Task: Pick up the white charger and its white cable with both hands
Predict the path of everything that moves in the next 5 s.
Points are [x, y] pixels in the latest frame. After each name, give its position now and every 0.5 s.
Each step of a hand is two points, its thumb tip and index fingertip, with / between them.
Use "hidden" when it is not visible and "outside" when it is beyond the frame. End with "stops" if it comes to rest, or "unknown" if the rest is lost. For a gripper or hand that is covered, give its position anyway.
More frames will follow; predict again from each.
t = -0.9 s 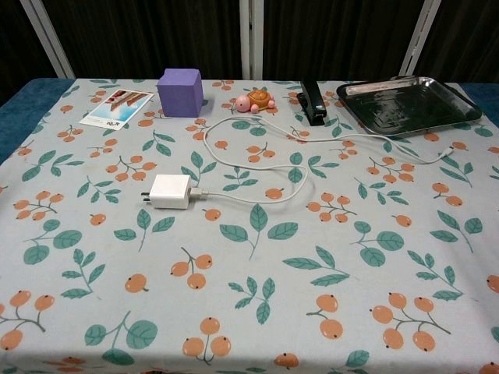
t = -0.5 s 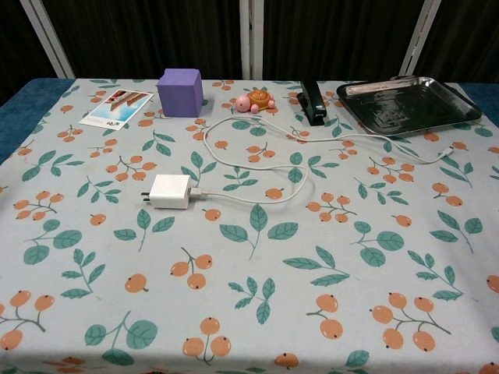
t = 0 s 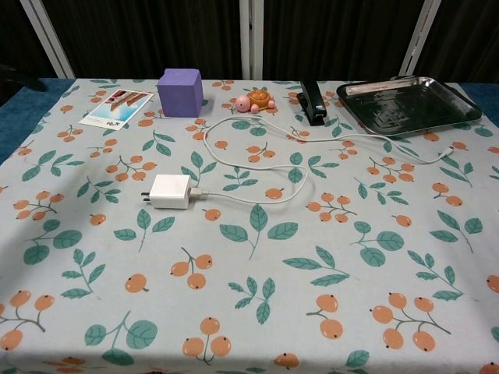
white charger: [169, 192] [170, 192] [169, 187] [169, 185] [170, 184] [173, 173] [182, 139] [205, 106] [226, 109] [231, 111] [230, 113]
white USB cable: [300, 154] [300, 154] [299, 156] [299, 157] [299, 157] [299, 154] [302, 145] [307, 137] [311, 138] stops
left robot hand: [2, 134]/[45, 89] [144, 194]/[197, 132] [162, 199]/[211, 138] [155, 199]/[193, 155] [160, 198]/[187, 169] [167, 186]/[185, 160] [179, 153]/[193, 125] [204, 121]/[213, 91] [226, 124]/[234, 92] [233, 126]/[240, 94] [232, 128]/[239, 96]
right robot hand: outside outside outside outside outside outside outside [332, 111]/[318, 59] [272, 112]/[273, 92] [259, 118]/[262, 103] [255, 120]/[258, 106]

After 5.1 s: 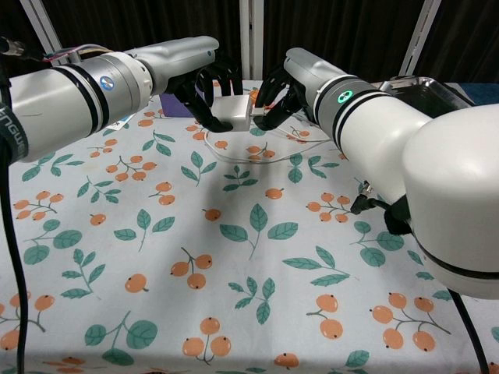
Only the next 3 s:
white charger: [230, 113] [231, 115] [230, 115] [195, 119] [151, 144] [140, 163] [140, 163]
white USB cable: [313, 139] [313, 139] [313, 139] [315, 139] [317, 144] [317, 152] [317, 152]
left robot hand: [232, 128]/[239, 97] [232, 130]/[239, 99] [231, 130]/[238, 99] [195, 133]/[203, 103] [150, 156]/[162, 124] [137, 169]/[159, 122] outside
right robot hand: [254, 120]/[257, 107] [252, 120]/[254, 108] [253, 121]/[257, 110] [269, 118]/[272, 107] [285, 150]/[282, 127] [320, 185]/[306, 113] [425, 98]/[413, 4]

